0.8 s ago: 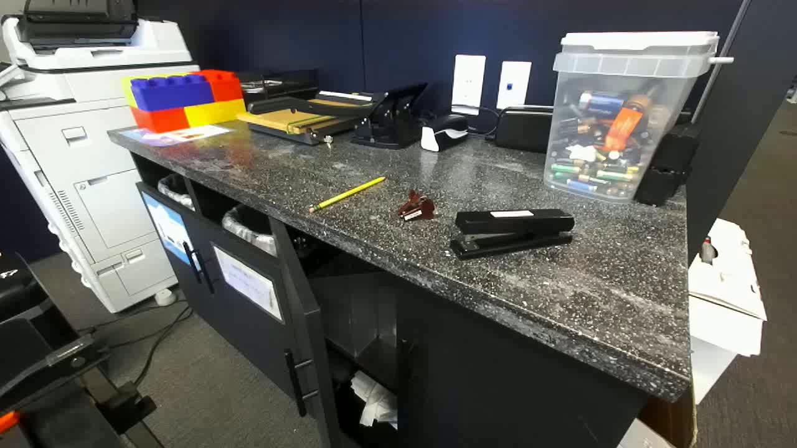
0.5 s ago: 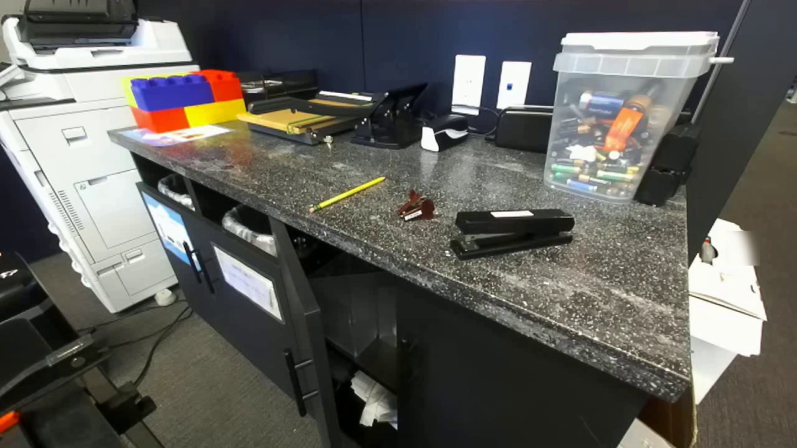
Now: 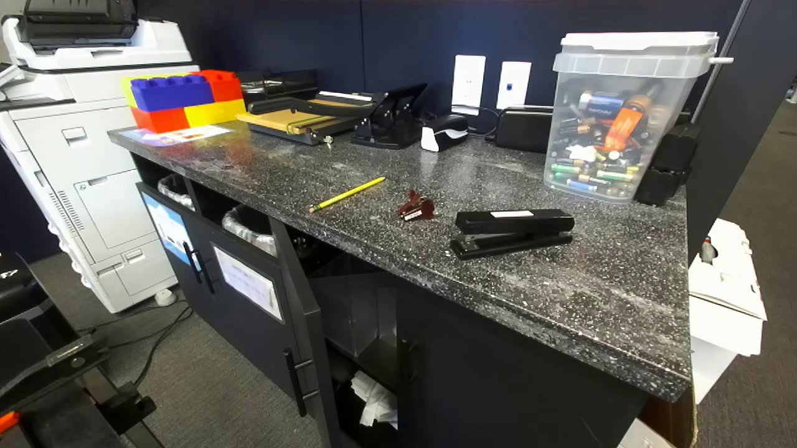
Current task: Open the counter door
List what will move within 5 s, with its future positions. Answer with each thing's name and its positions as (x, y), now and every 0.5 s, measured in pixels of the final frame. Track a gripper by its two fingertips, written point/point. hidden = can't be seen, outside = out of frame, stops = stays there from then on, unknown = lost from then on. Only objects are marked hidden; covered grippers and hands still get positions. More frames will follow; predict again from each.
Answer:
black cabinet door: (502, 393) (502, 393) (502, 393) (502, 393) (502, 393) (502, 393) (502, 393) (502, 393) (503, 394) (501, 400) (492, 416)
black two-finger gripper: outside (285, 167)/(351, 197) (351, 287)/(420, 330) (363, 380)/(422, 419) (372, 386)/(427, 419) (373, 369)/(426, 399) (380, 357)/(421, 381) (397, 363)/(409, 370) (394, 365)/(407, 372) (384, 381)/(397, 388) (362, 419)/(376, 427)

